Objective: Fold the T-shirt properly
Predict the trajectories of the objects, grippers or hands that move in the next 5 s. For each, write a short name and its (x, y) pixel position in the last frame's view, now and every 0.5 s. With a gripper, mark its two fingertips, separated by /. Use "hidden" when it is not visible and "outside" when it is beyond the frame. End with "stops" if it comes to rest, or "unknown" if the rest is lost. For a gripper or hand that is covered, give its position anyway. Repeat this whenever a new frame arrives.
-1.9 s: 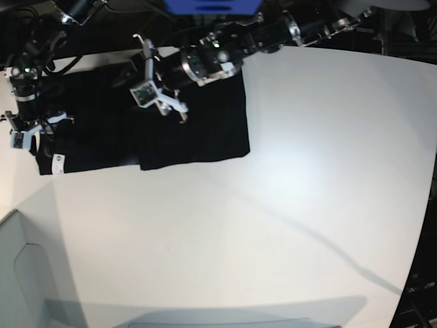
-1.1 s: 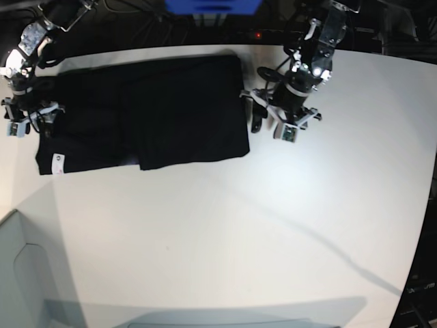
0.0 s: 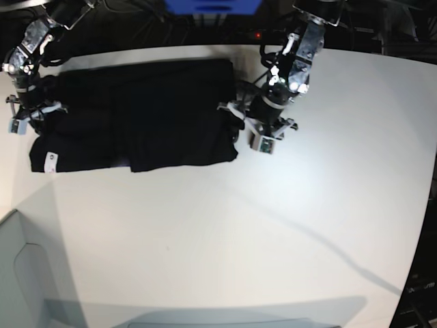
black T-shirt: (137, 116) (148, 121) (168, 118) (178, 118) stops
robot's left gripper: (252, 146)/(233, 141) (254, 146)/(235, 141) (254, 146)/(236, 141) (254, 145)/(236, 140) (262, 142)/(243, 139) (300, 149)/(280, 148) (339, 150)/(320, 152) (339, 149)/(320, 152) (356, 144)/(337, 147) (356, 143)/(337, 146) (317, 142)/(293, 146)
robot's right gripper: (48, 135)/(45, 134) (84, 163)/(80, 164) (180, 129)/(176, 131) (211, 124)/(208, 126) (211, 123)/(208, 125) (208, 128)/(189, 143) (180, 122)/(161, 133) (228, 87)/(211, 102) (209, 103)/(191, 118) (245, 69)/(232, 85) (162, 147)/(141, 157)

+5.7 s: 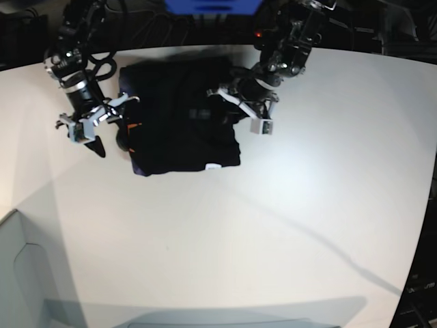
black T-shirt: (179, 117) (176, 118) (175, 118) (177, 119) (175, 126) (151, 130) (127, 130) (127, 132) (129, 132) (134, 133) (139, 135)
robot's left gripper: (228, 124)/(217, 123) (224, 123)/(220, 123) (227, 121)/(224, 121) (227, 121)/(224, 121) (228, 138)/(224, 137) (174, 163)/(172, 159) (133, 168)/(134, 163) (129, 180)/(132, 165) (131, 229)/(129, 212) (276, 208)/(262, 198) (328, 166)/(313, 160)
robot's right gripper: (129, 148)/(108, 154) (146, 172)/(144, 173) (145, 171)/(143, 171) (130, 138)/(128, 138) (91, 141)/(89, 141) (49, 146)/(47, 145) (46, 143)/(45, 143) (40, 141)/(39, 141) (47, 135)/(46, 134) (58, 122)/(57, 122) (85, 107)/(84, 107)

